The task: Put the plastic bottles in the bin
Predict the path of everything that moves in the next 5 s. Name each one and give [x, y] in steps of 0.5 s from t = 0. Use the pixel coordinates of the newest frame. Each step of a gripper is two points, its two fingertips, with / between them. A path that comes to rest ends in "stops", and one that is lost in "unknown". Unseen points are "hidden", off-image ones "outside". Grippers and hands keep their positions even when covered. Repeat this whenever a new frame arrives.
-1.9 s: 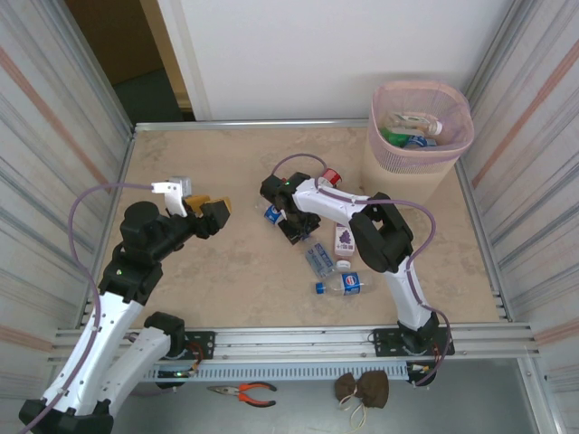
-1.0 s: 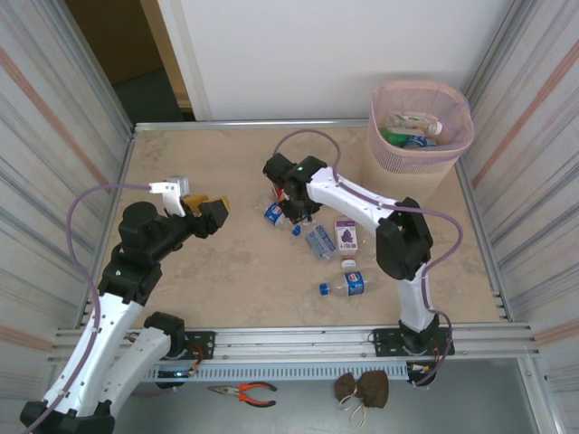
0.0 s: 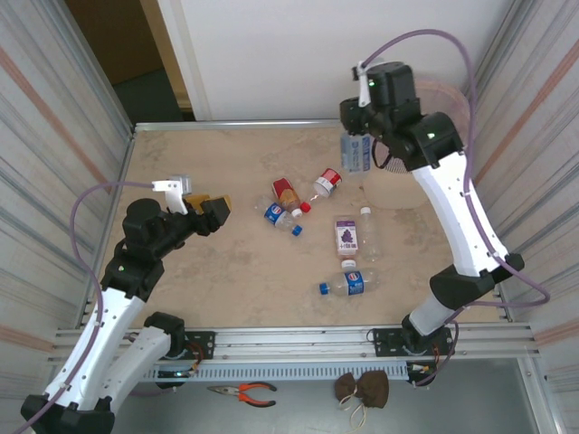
clear bottle with pale blue label: [356, 152] [412, 108] [408, 120] [398, 132] [392, 136] hidden hidden hidden hidden hidden hidden
robot's left gripper: [211, 197]/[229, 199] [210, 197]/[228, 199] [210, 198]/[228, 199] [210, 198]/[228, 199] [212, 198]/[230, 199] [216, 200]/[233, 200] [224, 203]/[239, 200] [241, 211]/[260, 203] [252, 218]/[271, 200] [262, 219]/[275, 198] [263, 218]/[274, 200]
robot's right gripper: [349, 107]/[361, 105] [429, 53]/[442, 54] [414, 83]/[424, 85] [394, 108]/[402, 110] [381, 122]/[389, 123] [382, 117]/[397, 120] [400, 94]/[417, 96] [394, 110]/[414, 111] [400, 119]/[420, 121] [402, 119]/[422, 121] [405, 120]/[425, 122]

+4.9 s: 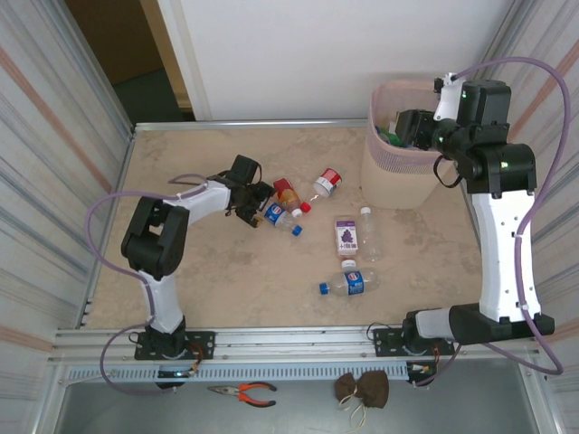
Pepsi bottle with blue cap: [278, 216] [276, 218] [270, 203] [269, 182] [268, 175] [269, 177] [272, 177] [295, 160] [384, 106] [436, 93] [434, 108]
robot's left gripper: [262, 218]/[274, 199] [262, 218]/[272, 202] [254, 198]/[265, 184] [256, 162]/[266, 162] [257, 152]/[262, 165] [262, 154]/[265, 170] [263, 154]/[266, 170] [254, 148]/[262, 170] [245, 150]/[257, 172] [249, 156]/[260, 175] [250, 159]/[262, 177]
robot's right gripper: [404, 120]/[424, 122] [398, 125]/[418, 126] [364, 147]/[382, 144] [318, 182]/[329, 171] [285, 218]/[291, 199] [280, 214]/[286, 195] [277, 213]/[280, 203] [292, 198]/[297, 189] [376, 143]/[385, 142] [419, 128]/[429, 131] [425, 144]/[434, 146]

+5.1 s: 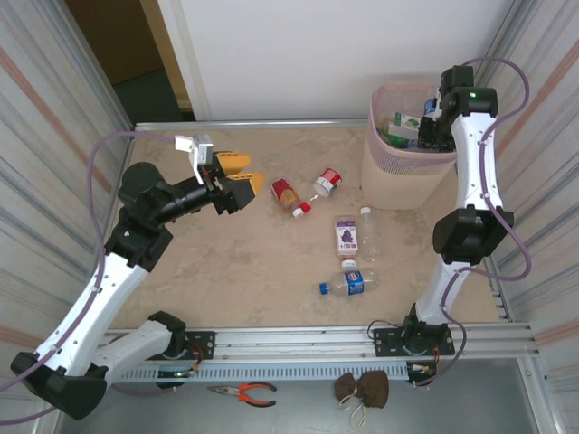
Pepsi bottle with blue cap: [433, 111] hidden hidden hidden [440, 137] stops
bottle with red and gold label: [287, 196] [287, 196] [287, 196] [287, 196] [287, 196] [287, 196] [286, 197] [284, 199] [281, 194] [277, 176] [275, 154]
robot's left gripper: [250, 160]/[262, 178] [251, 160]/[263, 178] [257, 162]/[269, 173] [260, 170]/[277, 172] [263, 182]/[283, 177] [265, 193]/[288, 182] [271, 197]/[292, 185] [274, 200]/[290, 190] [270, 200]/[285, 191] [269, 171]/[283, 163] [270, 140]/[280, 140]
robot's right gripper: [426, 146]/[436, 147] [422, 151]/[440, 153] [427, 142]/[446, 145] [431, 133]/[451, 137] [430, 154]/[450, 159] [427, 166]/[447, 172] [426, 163]/[445, 168] [429, 166]/[448, 171] [428, 167]/[447, 172] [387, 173]/[404, 172] [333, 180]/[349, 172]

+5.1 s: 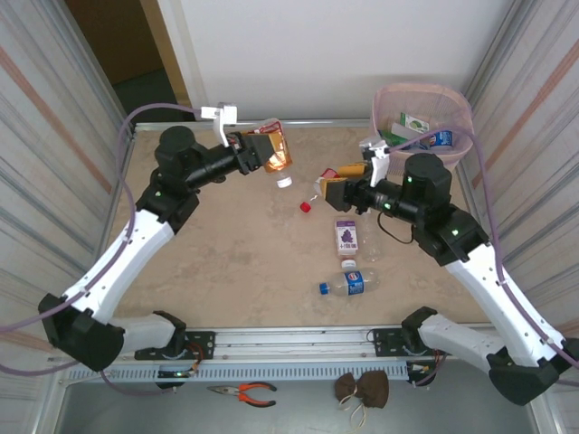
bottle with red and gold label: [274, 150] [271, 169] [272, 171] [277, 169] [293, 156] [348, 124] [413, 103] [436, 110] [430, 125] [427, 131] [426, 133]
robot's left gripper: [271, 136]/[279, 139] [275, 150]/[278, 165] [280, 157]/[281, 175] [280, 157]/[281, 176] [267, 148]/[272, 178] [257, 149]/[265, 180] [258, 150]/[267, 178] [261, 154]/[271, 179] [263, 157]/[273, 181] stops
robot's right gripper: [323, 181]/[338, 171] [293, 186]/[304, 161] [277, 196]/[284, 168] [269, 198]/[273, 176] [276, 190]/[281, 171] [330, 139]/[344, 128] [398, 109]/[418, 111] [428, 122]/[448, 127] [418, 143]/[436, 147] [416, 146]/[438, 149] [415, 139]/[442, 142]

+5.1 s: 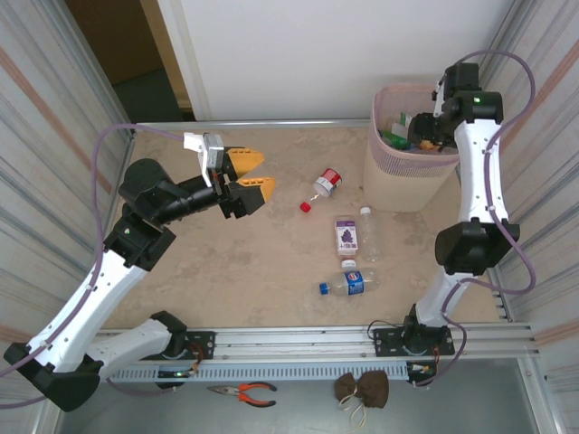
Pepsi bottle with blue cap: [351, 283] [351, 283] [351, 283] [351, 283] [351, 283] [351, 283] [351, 283] [350, 282] [335, 280] [314, 250] [331, 163]
robot's left gripper: [263, 158]/[274, 182] [264, 158]/[275, 182] [271, 160]/[281, 181] [273, 161]/[284, 180] [259, 157]/[271, 175] [249, 159]/[263, 178] stops
robot's right gripper: [416, 137]/[443, 140] [415, 137]/[441, 138] [387, 175]/[411, 174] [344, 244]/[364, 231] [326, 293]/[326, 268] [324, 300]/[321, 275] [326, 297]/[323, 277] [326, 293]/[324, 280] [307, 283]/[307, 273] [295, 226]/[300, 220] [334, 128]/[340, 128]

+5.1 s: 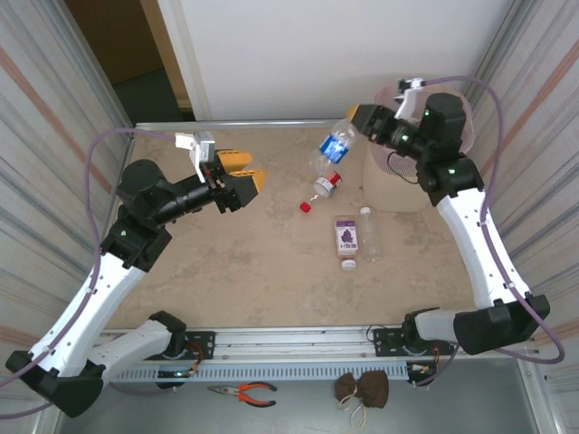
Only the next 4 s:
Pepsi bottle with blue cap: [335, 146] [396, 108] [417, 97] [413, 105] [410, 113] stops
robot's left gripper: [251, 157]/[264, 174] [251, 157]/[264, 173] [251, 158]/[264, 173] [251, 160]/[265, 174] [250, 162]/[264, 176] [250, 161]/[264, 175] [263, 170]/[278, 177] [288, 184]/[303, 194] [297, 194]/[311, 205]
robot's right gripper: [352, 110]/[357, 113] [427, 84]/[430, 92] [449, 80]/[452, 89] [435, 76]/[438, 84] [422, 77]/[430, 90] [431, 80]/[443, 92] [427, 84]/[443, 95] [430, 115]/[447, 125] [439, 136]/[457, 146]

